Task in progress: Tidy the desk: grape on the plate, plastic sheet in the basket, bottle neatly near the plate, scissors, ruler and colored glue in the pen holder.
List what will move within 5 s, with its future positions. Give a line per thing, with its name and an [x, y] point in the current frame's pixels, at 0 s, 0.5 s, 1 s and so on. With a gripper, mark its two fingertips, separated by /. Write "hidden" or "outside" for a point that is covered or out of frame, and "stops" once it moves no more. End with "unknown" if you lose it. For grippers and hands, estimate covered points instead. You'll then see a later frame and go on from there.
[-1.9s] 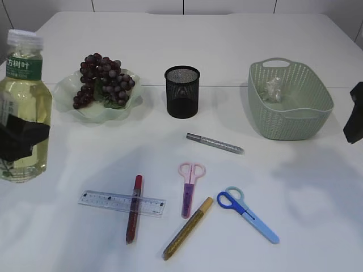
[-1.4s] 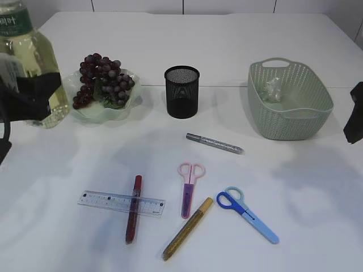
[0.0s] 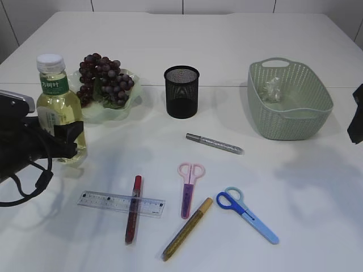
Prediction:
bottle of yellow tea: [61, 113] [75, 115] stops
robot's left gripper: [64, 120]/[85, 125] [82, 122]/[100, 127] [76, 118]/[102, 124] [61, 84]/[92, 91] [32, 39]/[66, 47] [3, 66]/[32, 68] outside outside outside outside outside
robot's right gripper: [355, 136]/outside [356, 136]/outside [356, 136]/outside [357, 136]/outside [359, 137]/outside [351, 139]/outside [352, 142]/outside [307, 155]/[338, 151] [244, 192]/[270, 180] [243, 212]/[261, 197] [234, 213]/[251, 199]

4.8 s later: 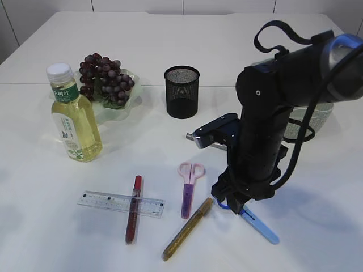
blue scissors: [245, 213] [245, 213] [245, 213] [245, 214] [245, 215] [245, 217] [244, 219] [239, 193] [222, 111] [206, 56] [185, 38]
robot's right gripper: [235, 210]/[252, 196] [233, 220]/[250, 205] [232, 221]/[248, 207] [233, 219]/[246, 207] [235, 216]/[244, 209] [236, 216]/[244, 210] [236, 223]/[245, 217] [234, 205]/[243, 199] [214, 108]/[224, 105] [202, 46]/[209, 47] [181, 37]/[187, 37]

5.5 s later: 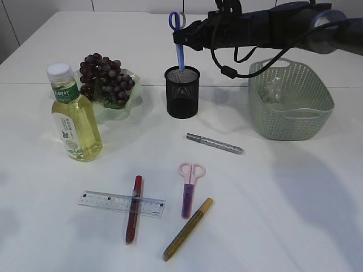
blue scissors: [179, 37] [179, 65] [180, 87] [180, 88] [180, 88] hidden hidden hidden hidden hidden hidden
robot's right gripper: [175, 38]/[180, 36] [174, 50]/[181, 47] [175, 50]/[187, 47] [209, 42]/[228, 42] [190, 72]/[209, 70] [180, 152]/[201, 150] [181, 172]/[201, 174] [177, 188]/[196, 188] [177, 185]/[196, 184] stops

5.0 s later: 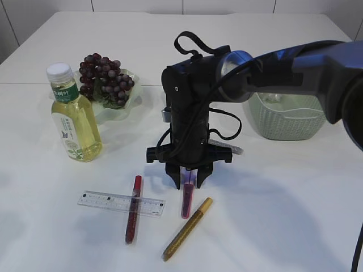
pink scissors: [189, 186] [188, 187] [188, 188] [186, 176] [185, 152] [186, 102] [180, 56] [183, 39] [181, 52] [177, 81] [178, 92]
robot's right gripper: [179, 185]/[197, 185] [178, 187]/[197, 187] [182, 187]/[192, 187] [177, 187]/[187, 187] [180, 152]/[190, 153] [184, 102]/[192, 105] [178, 53]/[185, 54] [181, 24]/[187, 24] [181, 50]/[187, 50] [178, 51]/[190, 50] [190, 48]/[204, 50]

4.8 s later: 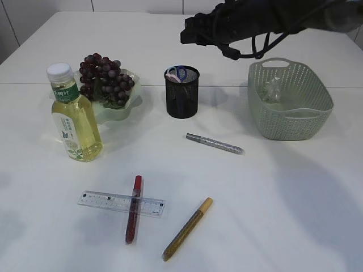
robot's left gripper: outside outside outside outside outside outside outside/[11, 186] [76, 149]/[85, 170] [119, 162]/[113, 186] [148, 168]/[139, 191] [152, 182]/[144, 208]
robot's right gripper: [181, 39]/[195, 40] [212, 62]/[229, 62] [211, 93]/[229, 90] [203, 131]/[221, 125] [236, 162]/[254, 153] [255, 168]/[273, 156] [270, 180]/[289, 173] [264, 177]/[282, 170] [260, 171]/[278, 165] stops

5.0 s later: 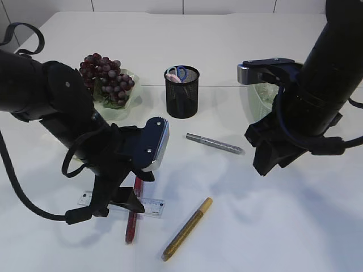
clear plastic ruler: [121, 203] [121, 203] [121, 203] [121, 204] [121, 205] [121, 205] [122, 201] [124, 191] [130, 174] [144, 144] [154, 124]
robot's left gripper: [152, 182]/[144, 207] [153, 178]/[146, 203] [154, 184]/[146, 209] [158, 193]/[151, 219] [157, 199]/[151, 223] [156, 202]/[152, 217] [156, 201]/[153, 216] [158, 189]/[154, 204] [162, 171]/[160, 186] [176, 132]/[179, 146] [188, 97]/[193, 110]
robot's right gripper: [258, 170]/[276, 164] [258, 170]/[276, 163] [257, 169]/[275, 162] [257, 169]/[275, 162] [257, 169]/[275, 162] [257, 169]/[275, 162] [257, 169]/[276, 163] [276, 161]/[295, 153] [303, 174]/[323, 167] [308, 176]/[328, 170] [305, 173]/[325, 167]

